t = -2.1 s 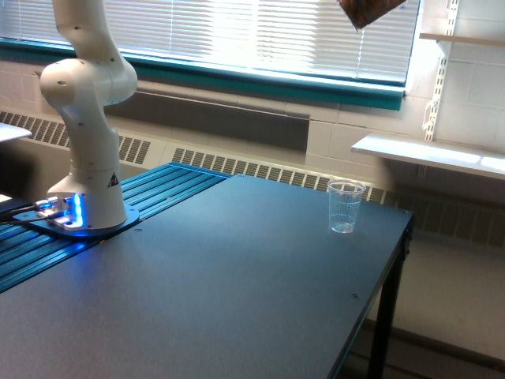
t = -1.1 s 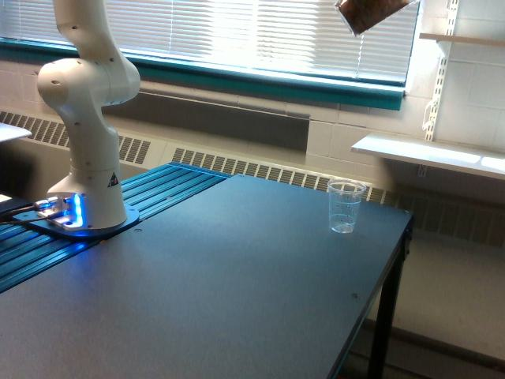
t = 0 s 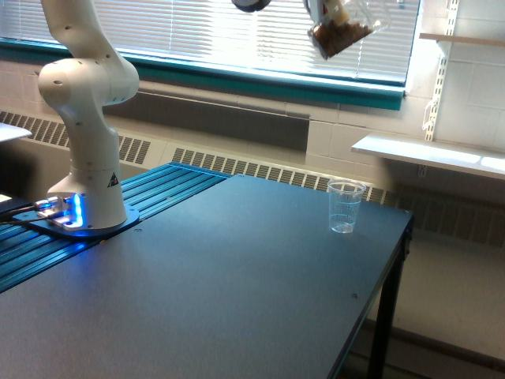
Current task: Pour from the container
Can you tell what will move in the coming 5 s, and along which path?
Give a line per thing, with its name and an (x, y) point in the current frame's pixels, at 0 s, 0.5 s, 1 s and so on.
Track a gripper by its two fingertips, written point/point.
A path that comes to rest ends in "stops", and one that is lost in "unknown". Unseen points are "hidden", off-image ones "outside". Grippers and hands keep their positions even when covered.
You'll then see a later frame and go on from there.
clear plastic cup: (349, 24) (342, 45) (327, 74) (324, 90) (324, 103) (324, 115) (323, 126) (318, 137) (319, 141) (320, 145) (322, 146)
brown beans: (337, 38) (331, 61) (317, 88) (314, 103) (315, 115) (315, 127) (314, 138) (309, 148) (310, 152) (311, 155) (313, 157)
gripper: (346, 33)/(346, 35) (339, 55)/(338, 56) (323, 85)/(323, 86) (315, 101)/(314, 102) (319, 109)/(318, 110) (319, 124)/(318, 125) (319, 135)/(317, 135) (314, 145)/(312, 145) (313, 150)/(311, 151) (316, 152)/(315, 152) (317, 154)/(316, 154)

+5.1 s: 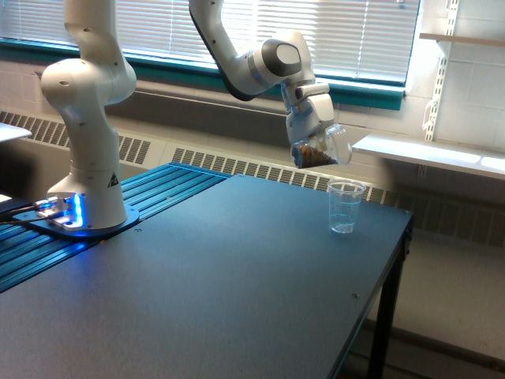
brown beans: (313, 157) (312, 161) (314, 159) (314, 158) (314, 159) (316, 159) (318, 159) (321, 159) (325, 166) (334, 195) (339, 209)

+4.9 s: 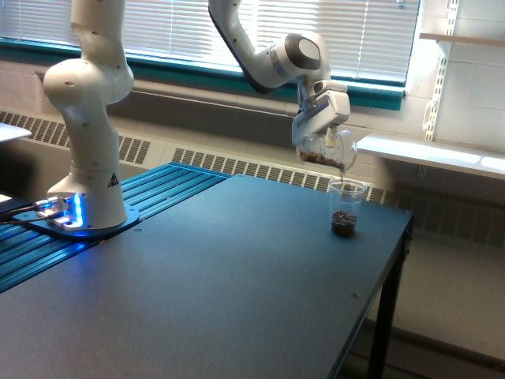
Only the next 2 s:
brown beans: (338, 205) (343, 222) stops

